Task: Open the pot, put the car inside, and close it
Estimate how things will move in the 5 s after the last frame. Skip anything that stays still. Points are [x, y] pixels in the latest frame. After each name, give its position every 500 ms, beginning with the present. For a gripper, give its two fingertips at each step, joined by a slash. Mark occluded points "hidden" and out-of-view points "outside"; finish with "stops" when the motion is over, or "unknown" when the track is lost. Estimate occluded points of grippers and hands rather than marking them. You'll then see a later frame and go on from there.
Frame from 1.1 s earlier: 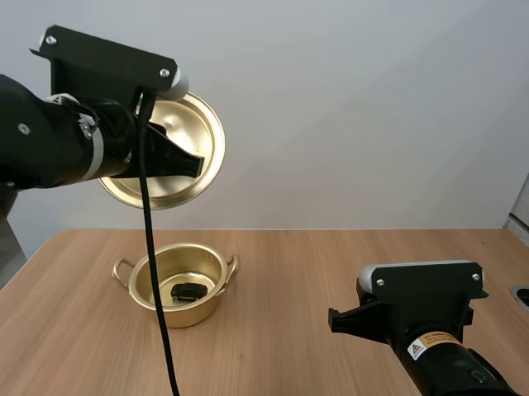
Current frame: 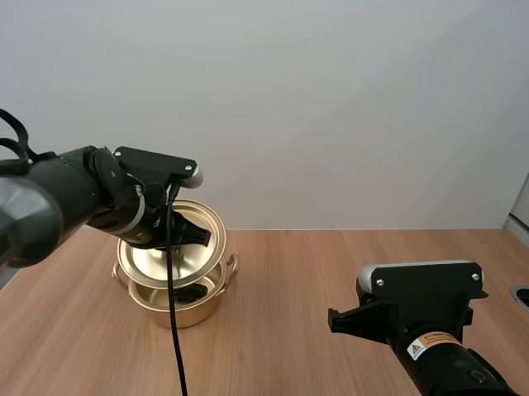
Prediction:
gold pot lid with black knob: [172, 244] [174, 259] [174, 269] [177, 272] stops
robot's left gripper: [163, 231]/[180, 235] [167, 248]/[183, 252] [168, 257]/[183, 261] [163, 256]/[188, 263] [162, 248]/[190, 254] [140, 170]/[174, 175] [107, 103]/[149, 107] [83, 150]/[130, 151] [95, 197]/[140, 197] [112, 230]/[150, 229] [124, 250]/[159, 251]

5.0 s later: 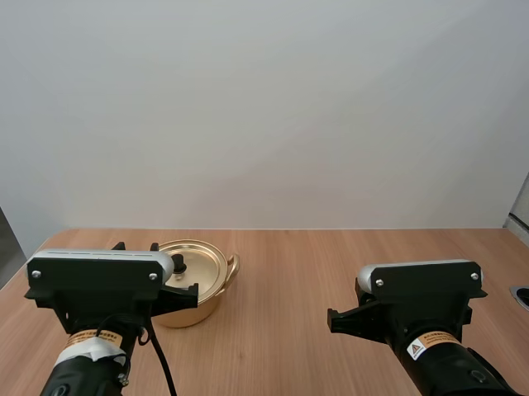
robot's left gripper: [124, 250]/[159, 251] [141, 280]/[173, 281] [141, 284]/[172, 281] [138, 284]/[170, 281] [140, 284]/[168, 281] [154, 283]/[154, 283] [152, 281]/[152, 281] [152, 277]/[152, 277] stops
robot's right gripper: [360, 287]/[389, 286] [360, 287]/[389, 286] [360, 287]/[389, 286] [360, 287]/[389, 286] [360, 287]/[389, 286] [360, 287]/[389, 286] [360, 287]/[389, 286] [360, 287]/[389, 286] [362, 294]/[383, 293] [373, 294]/[373, 294] [373, 294]/[373, 294]

